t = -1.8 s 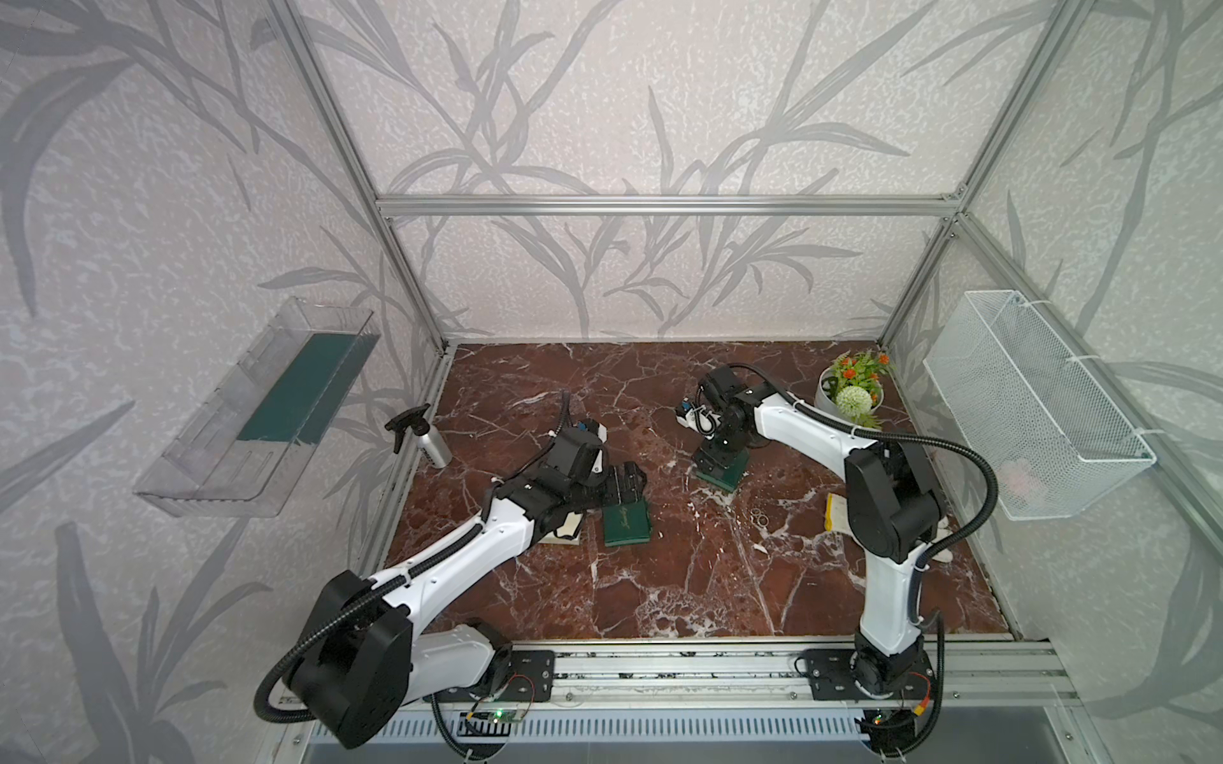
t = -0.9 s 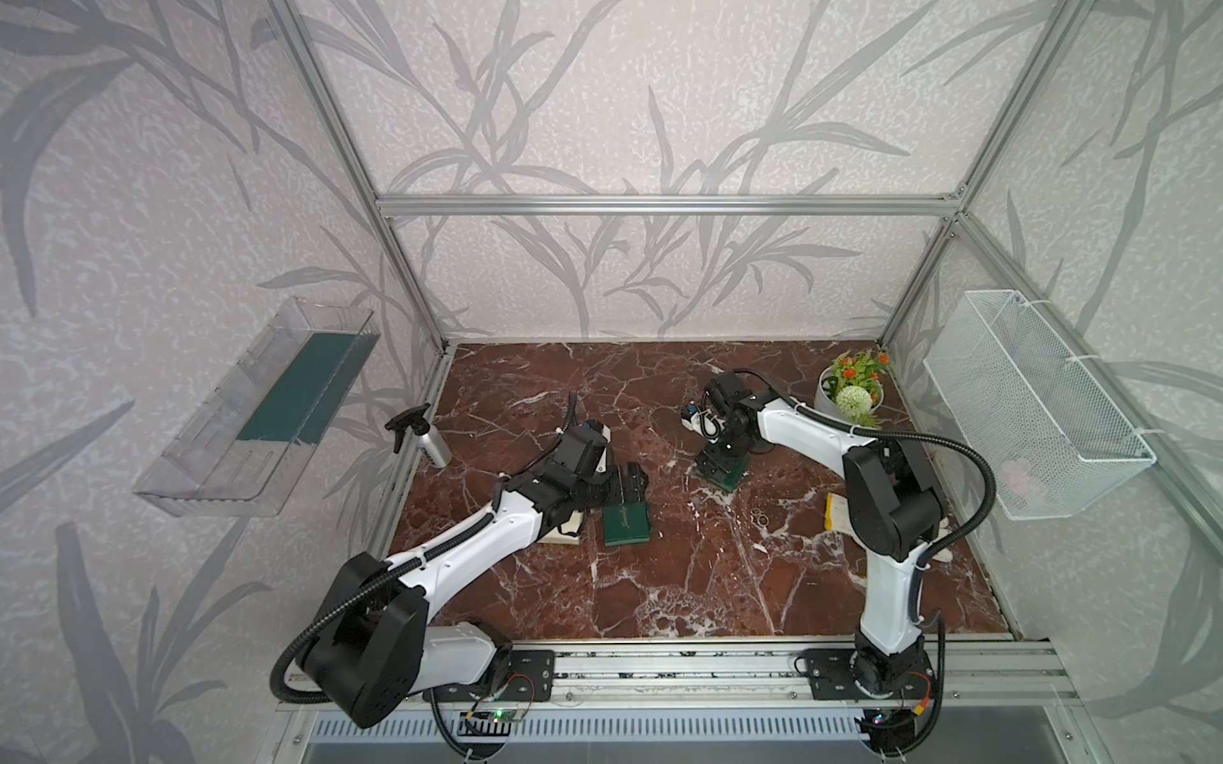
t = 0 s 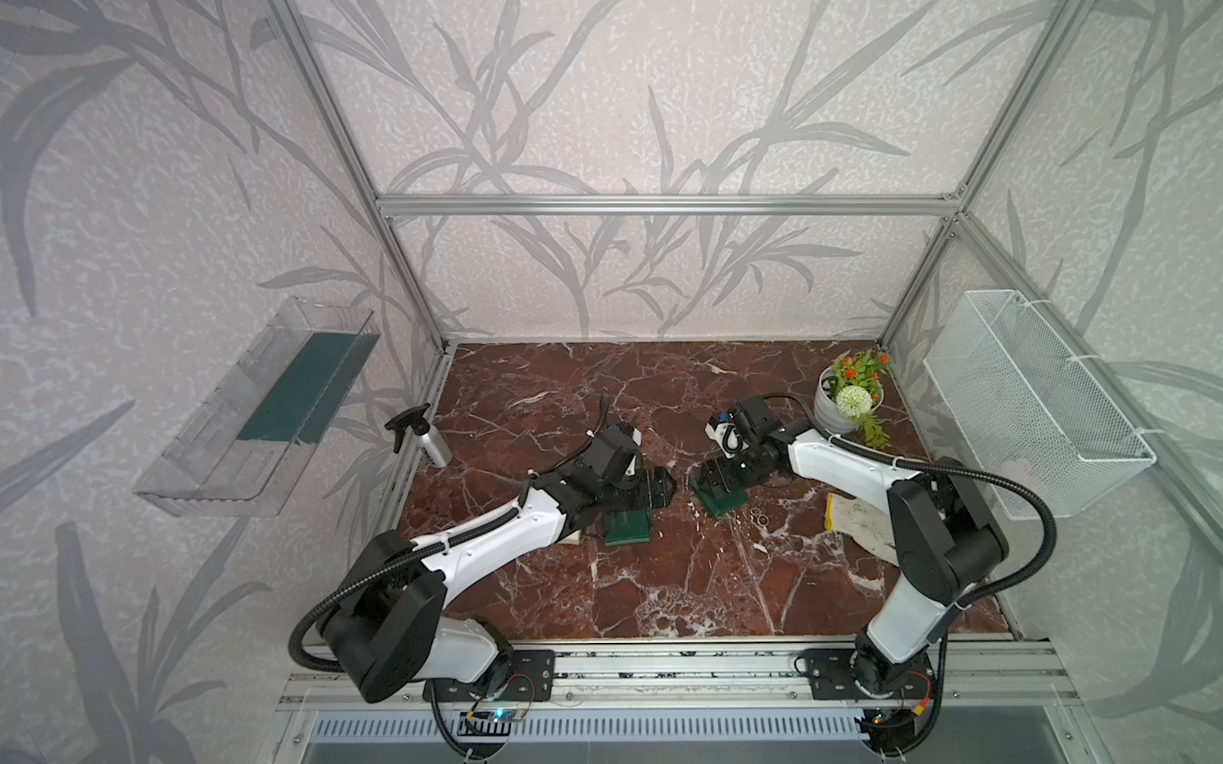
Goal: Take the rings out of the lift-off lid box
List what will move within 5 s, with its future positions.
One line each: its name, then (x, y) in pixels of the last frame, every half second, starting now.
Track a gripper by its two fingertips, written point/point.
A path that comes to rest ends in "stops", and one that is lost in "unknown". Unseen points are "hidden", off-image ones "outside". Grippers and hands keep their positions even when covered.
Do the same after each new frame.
green lift-off box lid: (719, 493) (728, 504) (723, 514) (718, 523) (711, 527) (704, 524) (703, 524) (707, 522) (712, 520) (718, 506) (724, 489)
box base with black lining: (719, 497) (728, 508) (723, 518) (718, 527) (711, 531) (704, 527) (700, 527) stops
robot's left gripper: (640, 491)/(676, 486) (653, 497)/(687, 491) (657, 507)/(689, 500) (659, 516)/(691, 509) (659, 517)/(691, 511) (650, 519)/(683, 515) (650, 522)/(684, 520) (645, 525)/(679, 524) (628, 532)/(664, 531) (620, 514)/(659, 513) (621, 510)/(660, 509)
robot's right gripper: (700, 487)/(728, 479) (712, 495)/(742, 493) (720, 517)/(750, 520) (707, 514)/(735, 521) (696, 511)/(723, 520) (690, 508)/(715, 517) (687, 508)/(713, 518) (689, 506)/(715, 517) (695, 504)/(722, 513) (704, 475)/(737, 479) (703, 478)/(737, 478)

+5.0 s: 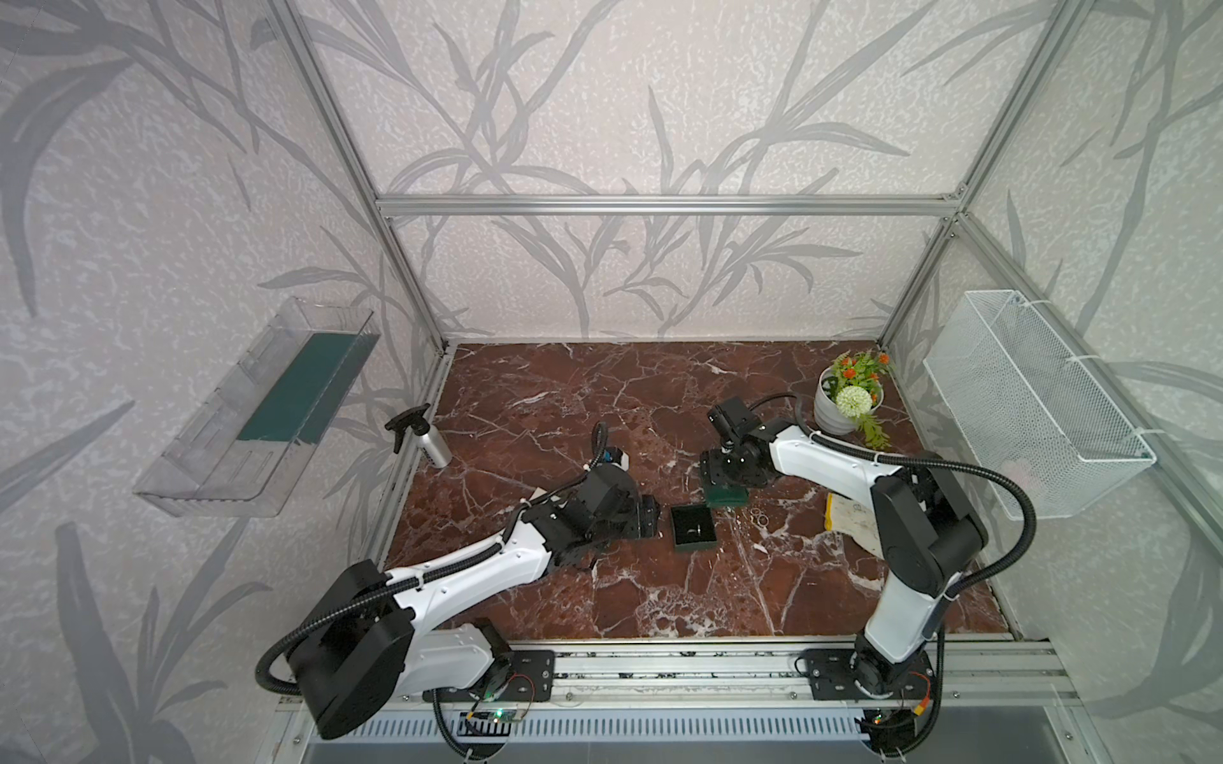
robot's right gripper: (703, 478)/(737, 478) (706, 475)/(750, 474) (709, 513)/(738, 511) (692, 530)/(704, 529) (689, 525)/(697, 524) (694, 524)/(698, 524) (697, 525)/(697, 525) (694, 513)/(694, 513) (692, 510)/(692, 510) (691, 503)/(691, 503) (739, 499)/(739, 499)

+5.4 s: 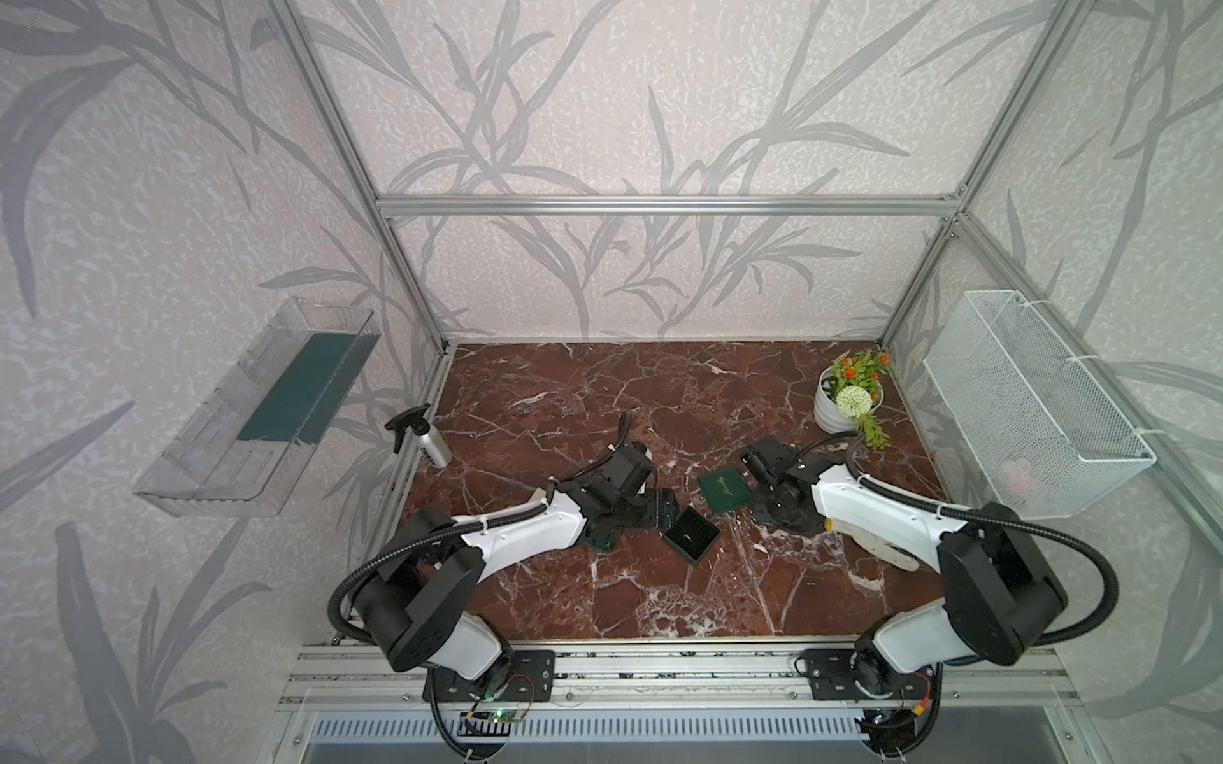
robot's left gripper: (641, 509)/(678, 509) (642, 506)/(679, 506) (640, 508)/(677, 508) (632, 509)/(669, 508) (617, 516)/(654, 512) (616, 516)/(654, 512) (618, 517)/(655, 512) (626, 516)/(661, 512) (628, 522)/(663, 518) (640, 524)/(675, 521) (643, 525)/(678, 522)
robot's right gripper: (775, 516)/(775, 516) (769, 513)/(769, 513) (753, 507)/(770, 510) (721, 513)/(743, 511) (686, 544)/(699, 540) (678, 537)/(688, 533) (685, 540)/(687, 539) (688, 534)/(688, 534) stops

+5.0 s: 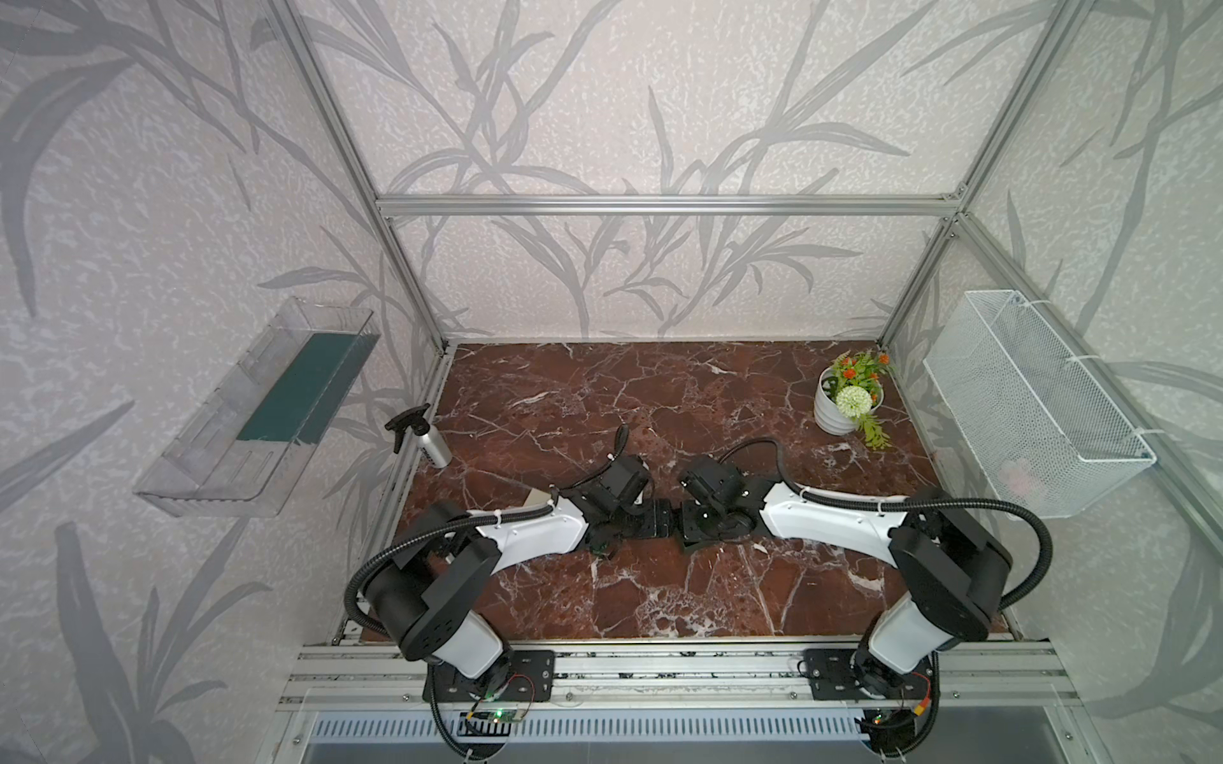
robot's right gripper: (688, 526)/(688, 526) (686, 519)/(686, 519) (688, 510)/(688, 510) (719, 496)/(719, 496) (778, 512)/(779, 512) (767, 509)/(770, 510) (742, 502)/(782, 510) (716, 485)/(758, 479) stops

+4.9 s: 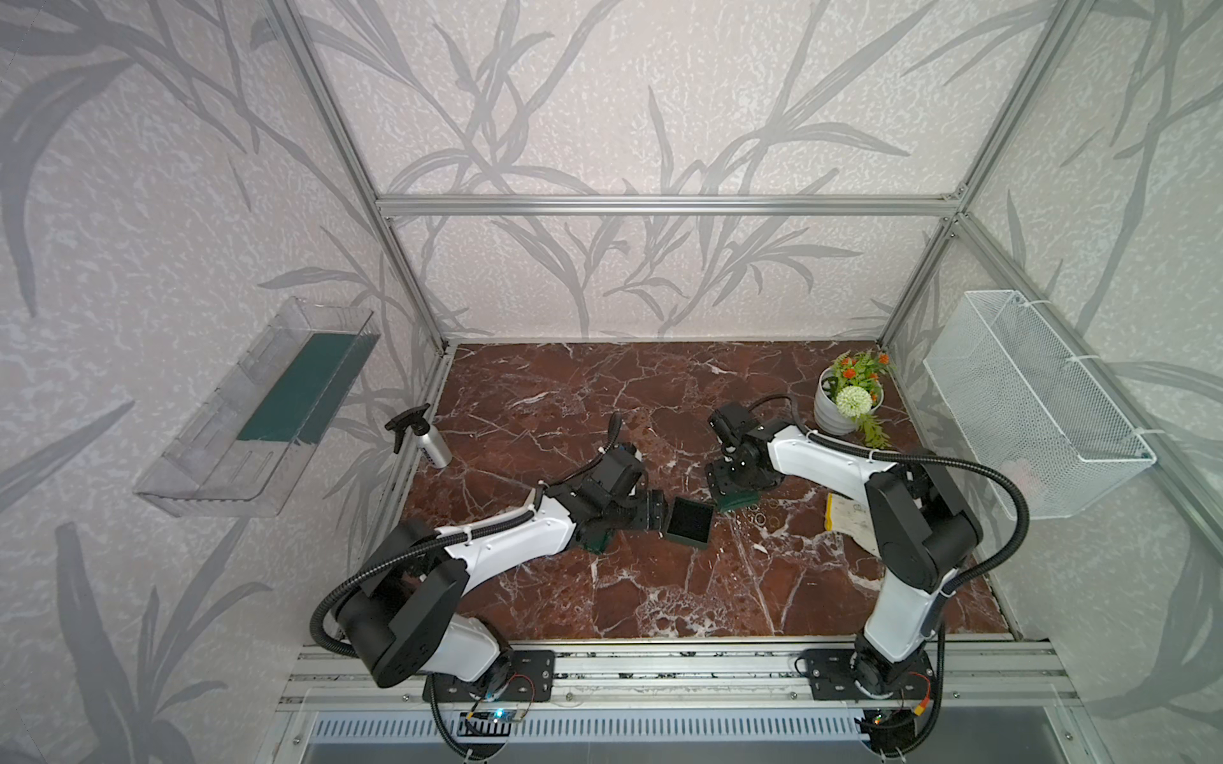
green lift-off box lid: (734, 491) (745, 514) (736, 514) (720, 507) (707, 510) (699, 514) (692, 518) (684, 521) stops
robot's left gripper: (630, 509)/(667, 508) (626, 508)/(663, 508) (620, 509)/(658, 509) (615, 509)/(653, 509) (613, 509)/(651, 509) stops
robot's right gripper: (714, 489)/(748, 483) (725, 515)/(762, 511) (713, 514)/(750, 510) (697, 507)/(733, 500) (686, 514)/(720, 499) (673, 526)/(708, 508) (664, 525)/(700, 508) (660, 527)/(697, 509) (658, 529)/(696, 509) (657, 523)/(698, 503) (666, 507)/(709, 491)

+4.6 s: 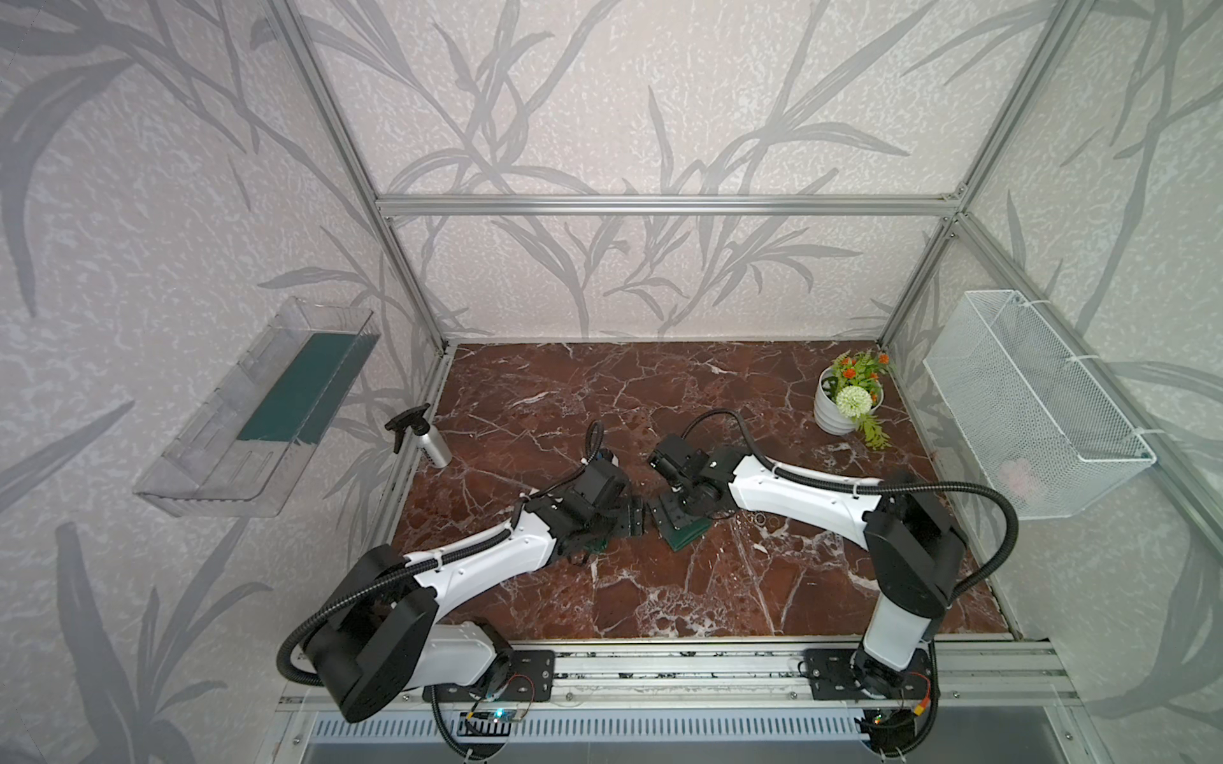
robot's left gripper: (606, 513)/(644, 511) (605, 513)/(644, 511) (603, 512)/(641, 509) (516, 444)/(565, 437) (470, 464)/(517, 454) (465, 450)/(511, 438) (477, 448)/(523, 439) stops
robot's right gripper: (659, 520)/(700, 500) (670, 509)/(712, 494) (673, 512)/(716, 496) (752, 446)/(801, 444) (815, 456)/(865, 465) (805, 444)/(852, 447) (793, 454)/(837, 453) stops

